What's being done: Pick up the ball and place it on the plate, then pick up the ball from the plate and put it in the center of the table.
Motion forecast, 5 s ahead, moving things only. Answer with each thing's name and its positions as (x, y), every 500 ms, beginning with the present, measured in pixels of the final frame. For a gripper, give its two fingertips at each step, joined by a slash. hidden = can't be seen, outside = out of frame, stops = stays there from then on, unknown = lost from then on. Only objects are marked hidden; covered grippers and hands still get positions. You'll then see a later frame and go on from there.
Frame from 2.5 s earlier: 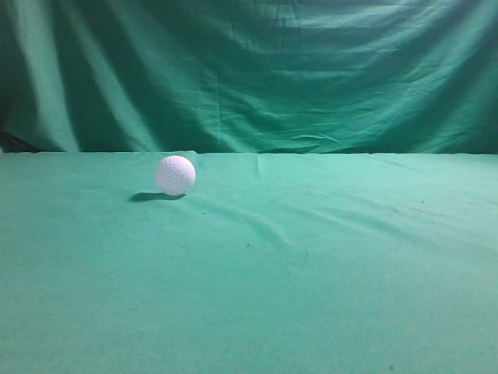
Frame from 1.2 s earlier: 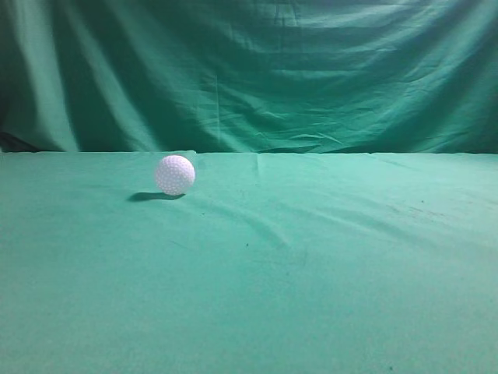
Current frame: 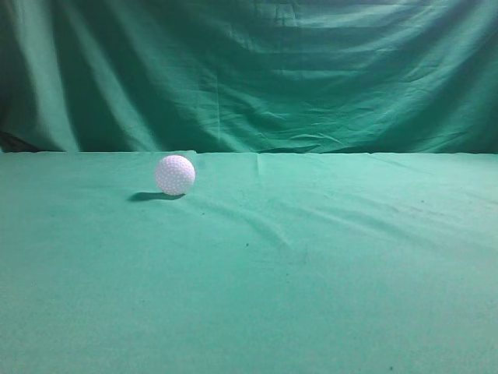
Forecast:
white dimpled ball: (174, 175) (174, 175) (174, 175) (174, 175) (174, 175) (152, 144) (112, 85) (72, 28) hidden hidden hidden
left black gripper: outside (105, 50)/(121, 44) (163, 123)/(188, 122) (146, 164)/(192, 172) (146, 179)/(196, 188) (130, 146)/(177, 155) (92, 84)/(136, 94) (56, 25)/(97, 36) outside outside outside

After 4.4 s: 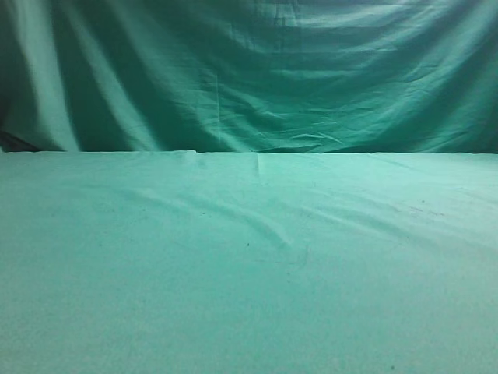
white dimpled ball: hidden hidden hidden hidden hidden (85, 196) (241, 212) (379, 218) (452, 226) (484, 230) (481, 230)

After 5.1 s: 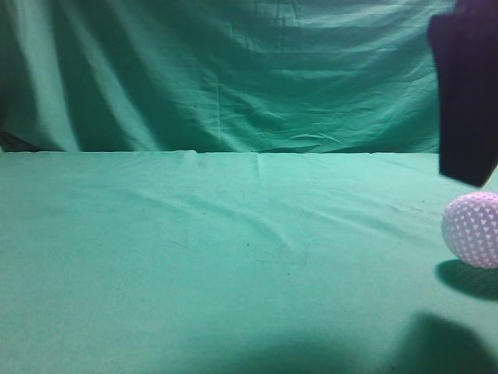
white dimpled ball: (481, 230) (479, 227) (426, 154) (373, 81) (292, 89) (195, 142) (173, 170) (172, 175) stops
right black gripper: (462, 179)/(496, 175) (454, 244)/(496, 235) (398, 172)/(443, 169) (342, 99)/(391, 103) (263, 107)/(310, 110) (170, 160)/(213, 158) (134, 181)/(201, 173) (170, 46)/(199, 47) outside outside outside

